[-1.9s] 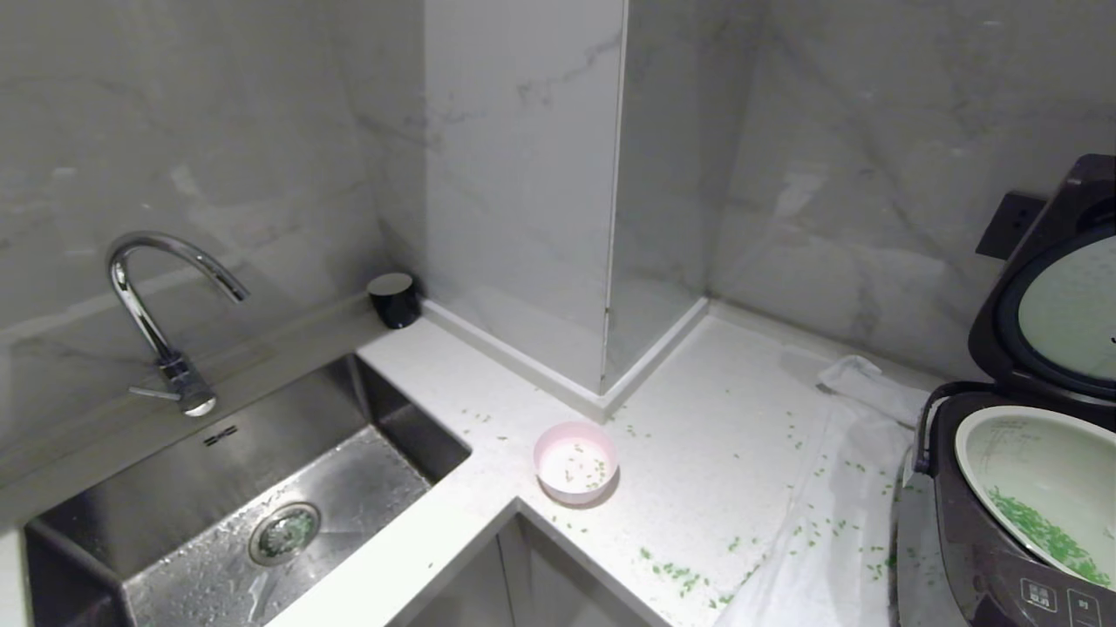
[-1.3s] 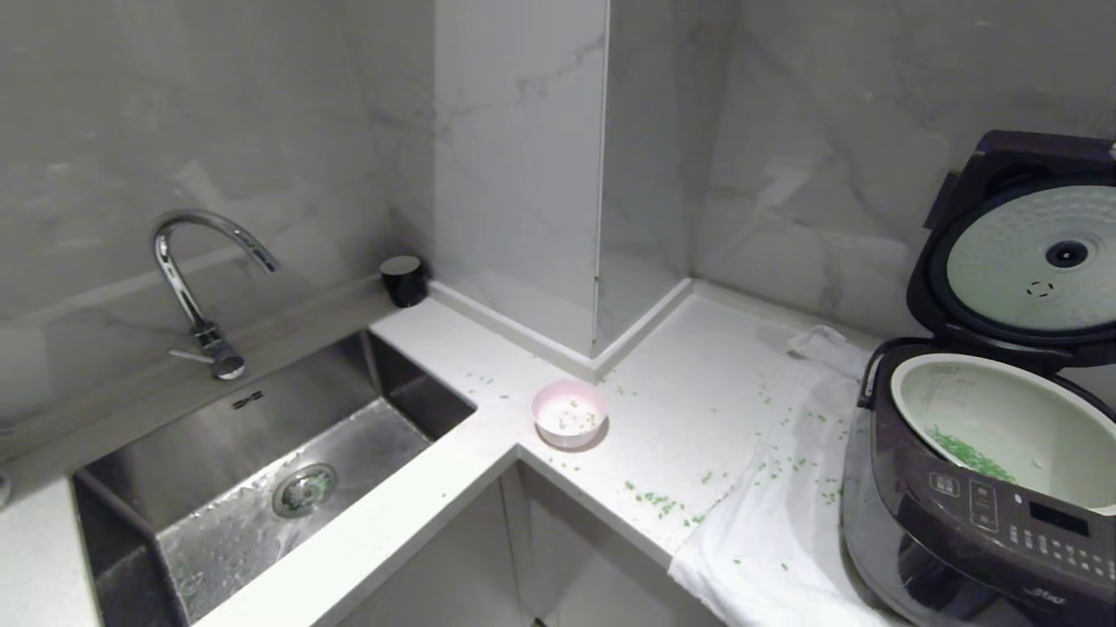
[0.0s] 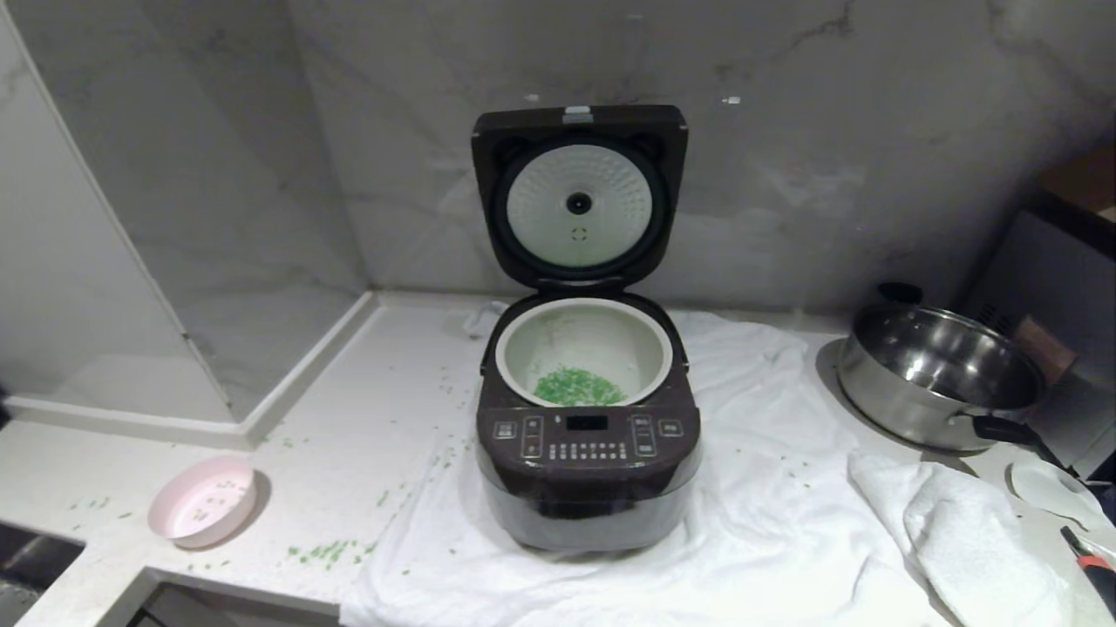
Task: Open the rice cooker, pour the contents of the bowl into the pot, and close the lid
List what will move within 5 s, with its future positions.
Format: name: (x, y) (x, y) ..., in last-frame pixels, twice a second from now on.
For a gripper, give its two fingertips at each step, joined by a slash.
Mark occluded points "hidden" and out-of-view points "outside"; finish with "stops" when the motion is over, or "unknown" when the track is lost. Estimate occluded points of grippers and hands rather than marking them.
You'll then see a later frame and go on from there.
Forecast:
pink bowl: (202, 502) (176, 533) (151, 569) (143, 580) stops
water with green grains: (207, 509) (182, 539) (160, 574) stops
dark brown rice cooker: (586, 343) (579, 364) (583, 388) stops
robot's left gripper: outside outside outside outside outside (67, 542)/(72, 540) (94, 568)/(99, 567) (33, 607)/(101, 579) outside/(127, 582) outside/(158, 595) outside/(145, 612)

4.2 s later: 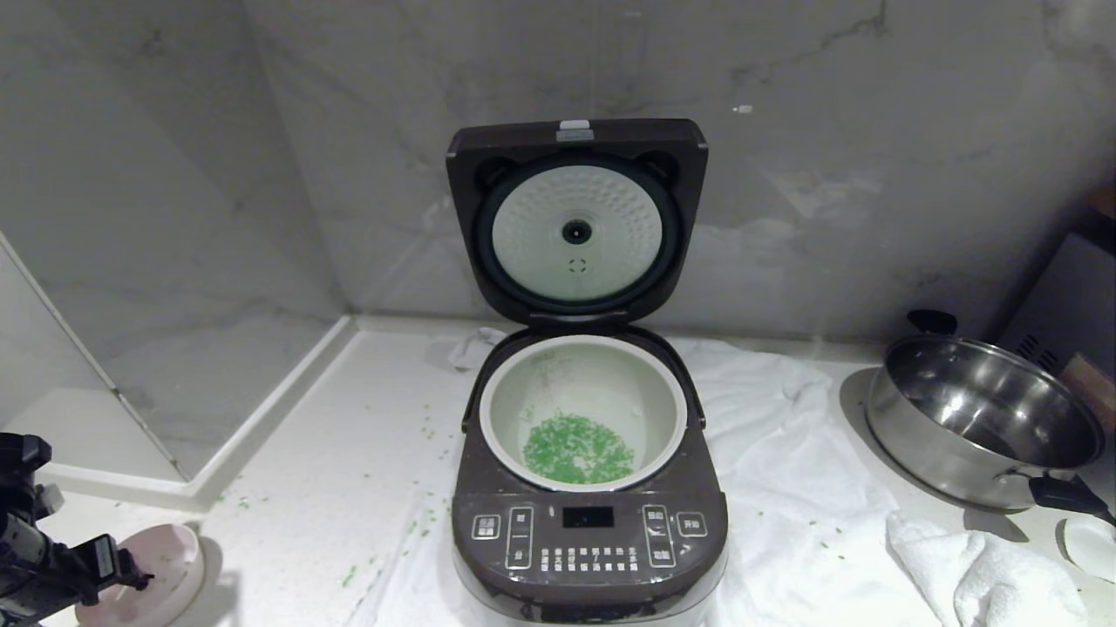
pink bowl: (143, 580) (145, 579) (146, 578) (149, 577) (177, 567) (191, 564) (216, 559) (256, 529) (281, 524) (294, 504) (338, 441)
water with green grains: (153, 583) (156, 582) (158, 580) (164, 577) (194, 565) (211, 563) (239, 559) (281, 531) (305, 522) (317, 503) (361, 443)
robot's left gripper: outside/(139, 585) outside/(154, 605) outside/(150, 618) outside/(164, 618) (148, 605)/(152, 602) (151, 603)/(155, 601) (179, 589)/(183, 587) (219, 552)/(223, 550) (241, 550)/(245, 548) (254, 529)/(258, 527) (301, 463)/(305, 461)

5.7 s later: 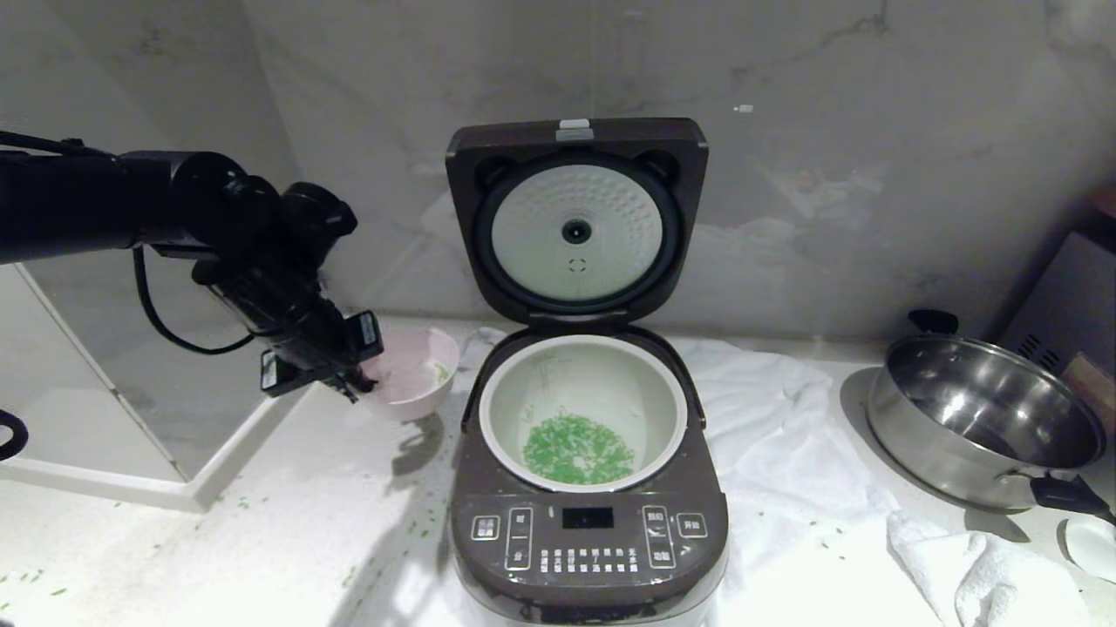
pink bowl: (405, 374) (465, 355) (499, 360) (531, 366) (557, 369) (568, 359) (577, 347) (583, 324) (579, 298) (579, 290) (570, 296)
water with green grains: (425, 376) (484, 363) (516, 374) (546, 386) (572, 393) (583, 384) (594, 404) (598, 430) (598, 448) stops
robot's left gripper: (363, 391)/(367, 389) (428, 371)/(432, 370) (466, 380)/(470, 379) (480, 383)/(483, 382) (515, 359)/(519, 359) (526, 355)/(529, 355) (533, 325)/(537, 324) (542, 326)/(546, 326) (526, 289)/(529, 289) (530, 281)/(533, 281) (521, 290)/(524, 289)

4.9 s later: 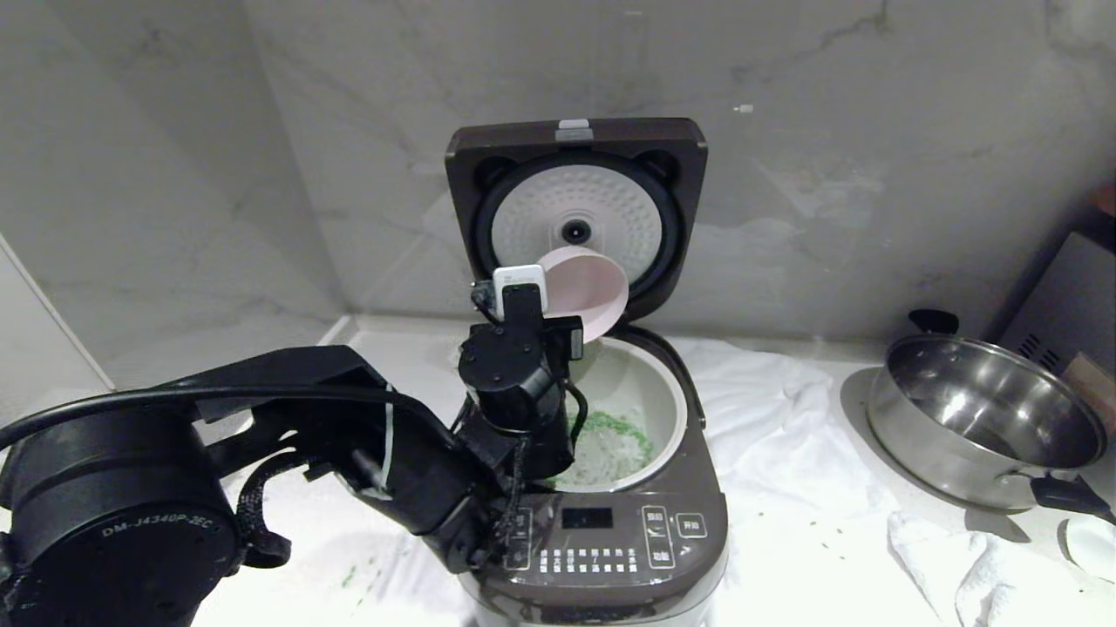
pink bowl: (575, 298) (535, 287) (480, 326) (345, 392) (273, 485) (234, 539) (215, 539) stops
robot's left gripper: (525, 289)/(528, 289) (474, 273)/(477, 273) (449, 320)/(452, 320) (294, 402)/(298, 402) (227, 495)/(231, 494) (194, 557)/(198, 556) (170, 573)/(174, 571) (139, 576)/(197, 550) (126, 539)/(212, 505) (128, 520)/(228, 493) (152, 499)/(223, 542)

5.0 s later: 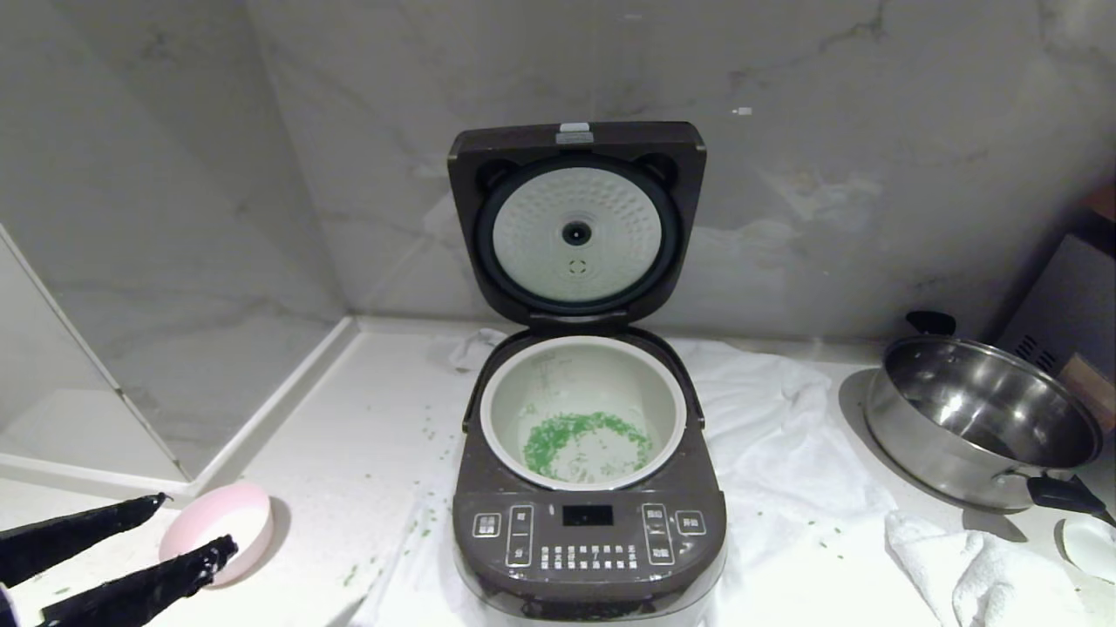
robot's left gripper: (152, 499)/(223, 542) outside outside outside outside outside outside outside stops

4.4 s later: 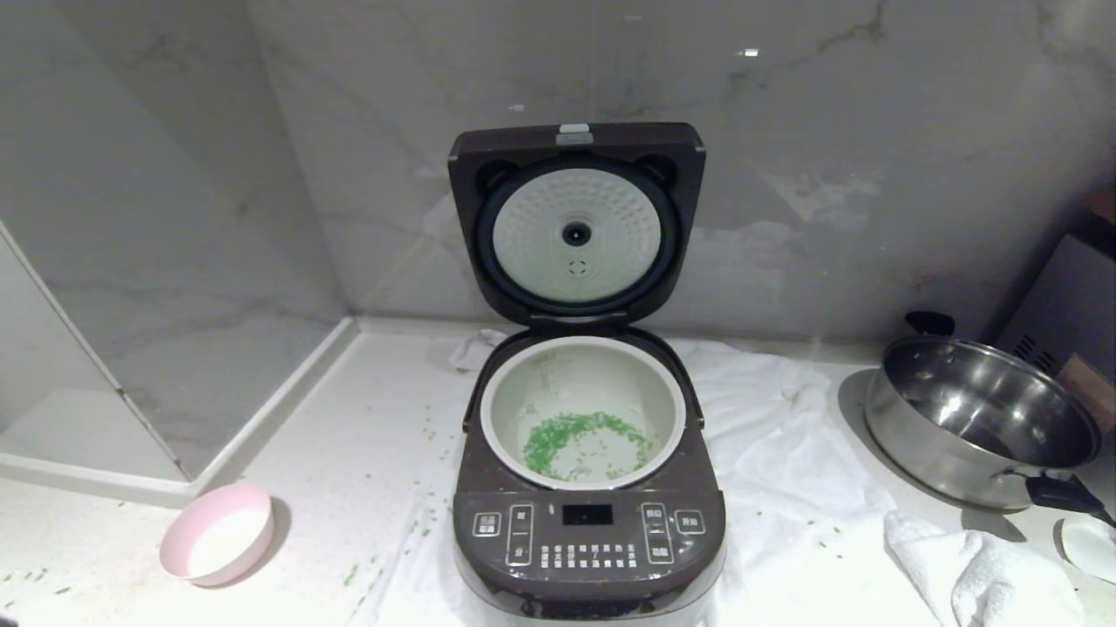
robot's right gripper: outside outside outside (848, 50)/(848, 52) (804, 101)/(804, 103) (746, 134)/(746, 136) (723, 145)/(724, 146) (695, 158)/(695, 159) (674, 201)/(675, 202) (670, 242)/(670, 243) (732, 151)/(732, 153)

